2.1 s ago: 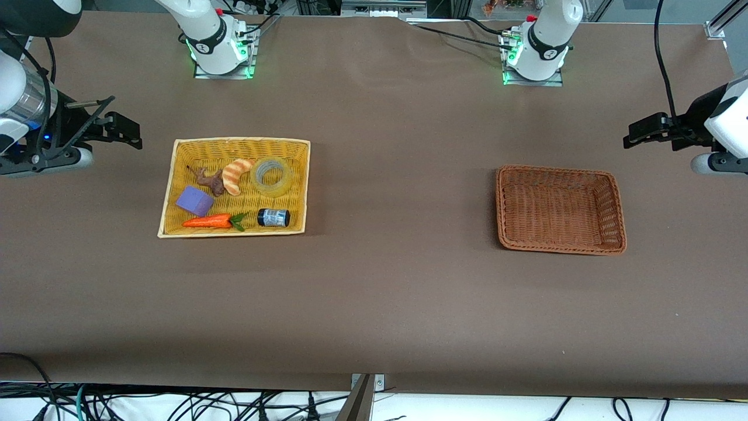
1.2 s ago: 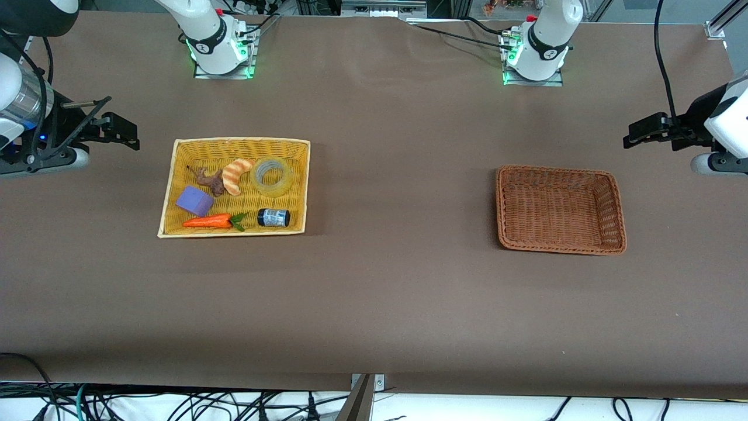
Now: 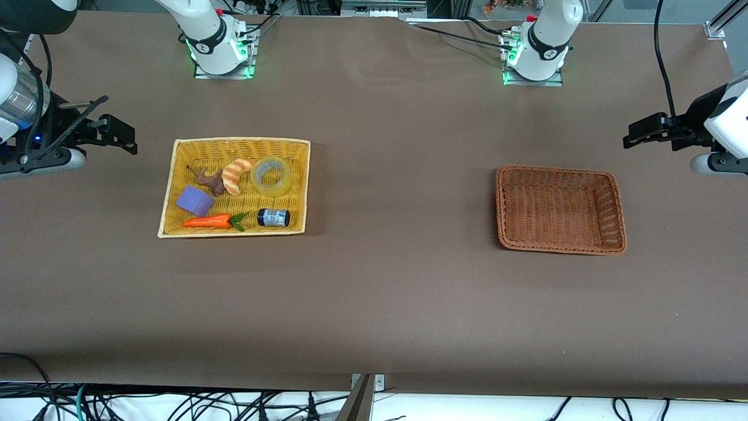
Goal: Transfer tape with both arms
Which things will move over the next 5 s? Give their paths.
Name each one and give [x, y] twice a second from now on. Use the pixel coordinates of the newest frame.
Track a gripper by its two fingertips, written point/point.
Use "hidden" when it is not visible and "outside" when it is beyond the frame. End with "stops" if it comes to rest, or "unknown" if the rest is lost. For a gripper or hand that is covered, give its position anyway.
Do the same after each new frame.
robot's right gripper: [86, 156]/[133, 150] [84, 156]/[132, 150] [84, 156]/[132, 150] [84, 156]/[132, 150] [84, 156]/[132, 150] [124, 159]/[168, 152] [196, 170]/[233, 166] [233, 168]/[264, 166] [242, 170]/[269, 168] [256, 174]/[263, 174] [245, 173]/[253, 172]

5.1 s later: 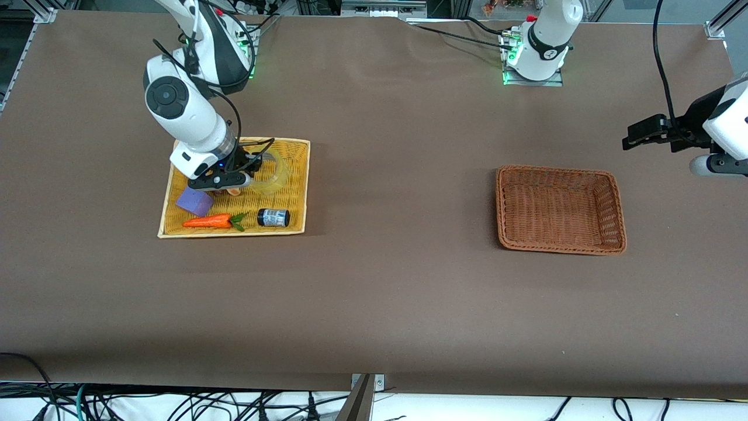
yellow tape roll: [269, 173] [310, 175] [386, 179] [421, 178] [424, 180] [428, 183] stops
robot's left gripper: [625, 145]/[669, 147] [622, 151]/[665, 153] [606, 165]/[647, 166] [590, 194]/[629, 195] [571, 214]/[607, 215] [543, 220]/[577, 221] [494, 213]/[528, 212] [460, 202]/[491, 198] [442, 194]/[473, 189] [435, 189]/[464, 184] [438, 193]/[456, 189]
robot's right gripper: [243, 173]/[250, 172] [276, 176]/[284, 176] [363, 176]/[371, 177] [404, 173]/[411, 174] [411, 176]/[418, 177] [404, 178]/[424, 182] [360, 193]/[394, 199] [277, 197]/[318, 194] [169, 166]/[212, 159] [121, 162]/[165, 157] [110, 158]/[155, 154]

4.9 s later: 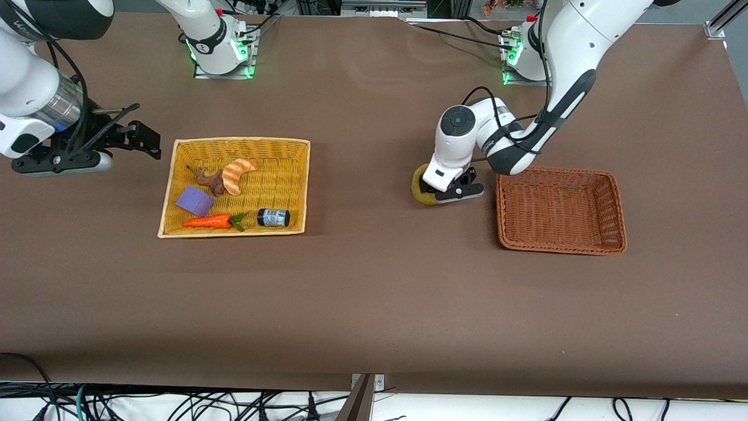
yellow tape roll: [430, 185] [430, 186] [431, 189] [432, 192] [450, 192] [525, 200] [557, 223] [548, 228] [548, 224] [547, 213] [547, 215]
robot's left gripper: [437, 192]/[457, 188] [437, 193]/[458, 189] [433, 191]/[455, 186] [439, 190]/[447, 188] [460, 187]/[468, 186] [550, 203]/[559, 205] [570, 227]/[578, 230] [562, 232]/[569, 234] [563, 227]/[571, 229] [561, 216]/[568, 219] [554, 210]/[578, 216]
robot's right gripper: [112, 159]/[157, 155] [107, 160]/[152, 157] [95, 165]/[141, 162] stops

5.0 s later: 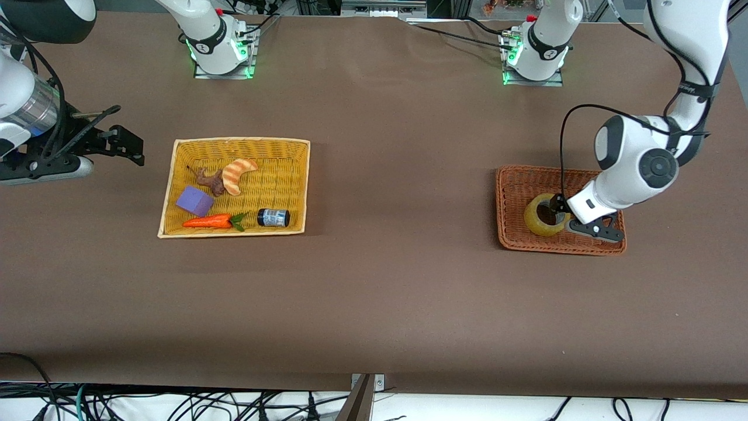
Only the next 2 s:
robot's left gripper: [554, 211]/[576, 217] [600, 183]/[641, 188] [627, 134]/[674, 136] [622, 134]/[668, 136] [620, 134]/[666, 136]

